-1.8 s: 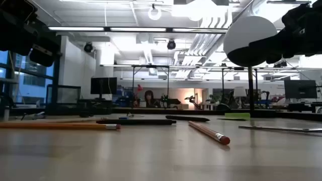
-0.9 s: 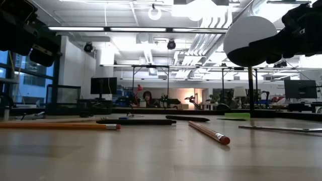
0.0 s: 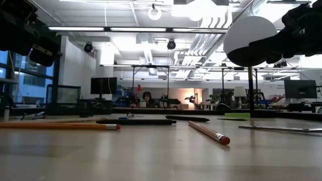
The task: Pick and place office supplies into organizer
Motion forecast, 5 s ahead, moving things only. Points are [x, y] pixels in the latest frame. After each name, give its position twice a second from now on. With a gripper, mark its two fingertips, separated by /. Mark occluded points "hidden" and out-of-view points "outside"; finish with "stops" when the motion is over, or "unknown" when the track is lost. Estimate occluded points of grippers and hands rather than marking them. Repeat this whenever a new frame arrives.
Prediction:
robot's left gripper: [31, 38]/[31, 38] [31, 38]/[31, 38] [57, 15]/[57, 15] [59, 7]/[59, 7] [64, 10]/[64, 10] outside outside [93, 11]/[93, 11] [101, 1]/[101, 1] [102, 4]/[102, 4] [102, 7]/[102, 7]
robot's right gripper: [249, 47]/[249, 47] [249, 47]/[249, 47] [249, 47]/[249, 47] [249, 47]/[249, 47] [249, 39]/[249, 39] [249, 30]/[249, 30] [249, 25]/[249, 25] [229, 50]/[229, 53] [186, 69]/[189, 70] [177, 98]/[180, 98] [185, 115]/[188, 114]

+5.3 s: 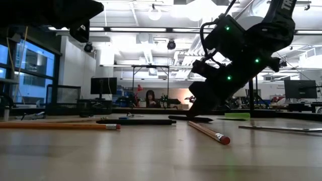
black pen: [190, 119] [187, 118] [191, 78] [175, 28] [152, 6] [145, 3] [145, 3] [146, 7] [147, 21] [130, 36] [103, 47]
robot's left gripper: [102, 7]/[102, 7] [102, 7]/[102, 7] [104, 10]/[104, 10] [105, 4]/outside [120, 7]/outside outside outside outside outside [128, 19]/[128, 19] [100, 39]/[101, 39]
robot's right gripper: [187, 117]/[190, 116] [192, 123]/[193, 123] [179, 88]/[180, 88] [164, 5]/[165, 6] [151, 4]/[151, 5] outside [146, 1]/[146, 2] [146, 0]/[146, 2] [144, 13]/[145, 17] [143, 22]/[144, 27] [142, 38]/[144, 41]

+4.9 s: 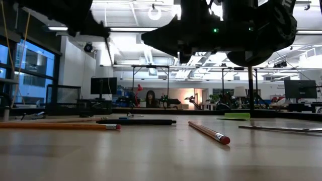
black pen: [108, 45] [83, 56] [73, 73] [70, 62] [70, 82] [63, 96] [61, 99] stops
robot's left gripper: [107, 37]/[107, 37] [84, 52]/[85, 52] [77, 59]/[77, 59] [73, 57]/[74, 57] [74, 67]/[79, 69] [105, 69]/[108, 68] [126, 89]/[129, 89] [132, 102]/[134, 103] [128, 109]/[131, 111] [129, 116]/[131, 118] [128, 117]/[129, 118]
robot's right gripper: [142, 37]/[144, 41] [141, 47]/[143, 49] [144, 65]/[146, 66] [145, 70]/[146, 70] [146, 73]/[147, 73] [147, 75]/[150, 76] [147, 76]/[148, 77] [154, 78]/[153, 79] [157, 77]/[155, 78] stops

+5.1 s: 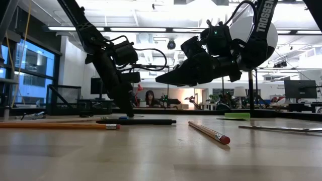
black binder clip: [134, 115] [119, 102] [91, 91] [78, 95] [77, 103] hidden hidden hidden hidden hidden hidden
robot's left gripper: [128, 117]/[129, 118] [114, 100]/[115, 102] [82, 86]/[84, 90] [71, 88]/[73, 94] [78, 90]/[81, 96] [93, 97]/[87, 99] [95, 104]/[79, 110] [92, 112]/[75, 117] [91, 114]/[78, 117] [93, 113]/[79, 117] [90, 115]/[80, 117]

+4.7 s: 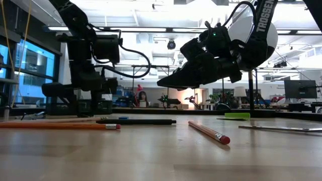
black binder clip: [86, 115] [86, 115] [84, 114] [84, 114] [84, 114] [84, 114] [83, 114] [80, 110] [68, 95] [58, 93] [62, 101]
robot's left gripper: [93, 114]/[78, 117] [89, 115]/[81, 116] [79, 104]/[74, 107] [82, 102]/[81, 103] [84, 107]/[78, 109] [88, 111]/[76, 115] [83, 116]/[75, 119] [77, 115]/[74, 117] [69, 89]/[69, 92] [56, 90]/[57, 93] [58, 90]/[59, 94]

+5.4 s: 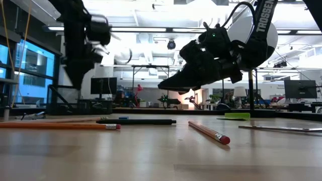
robot's left gripper: [78, 87]/[81, 89] [135, 41]/[135, 36] [122, 52]/[121, 48] [102, 51]/[101, 49] [103, 51]/[101, 49] [105, 54]/[103, 52] [103, 61]/[102, 59] [100, 59]/[98, 57] [99, 61]/[98, 59] stops
robot's right gripper: [160, 85]/[158, 87] [152, 67]/[151, 71] [140, 68]/[141, 71] [145, 75]/[147, 78] [141, 70]/[143, 73] [139, 82]/[142, 84] [138, 86]/[143, 87] [154, 107]/[156, 106] [154, 127]/[156, 124] stops

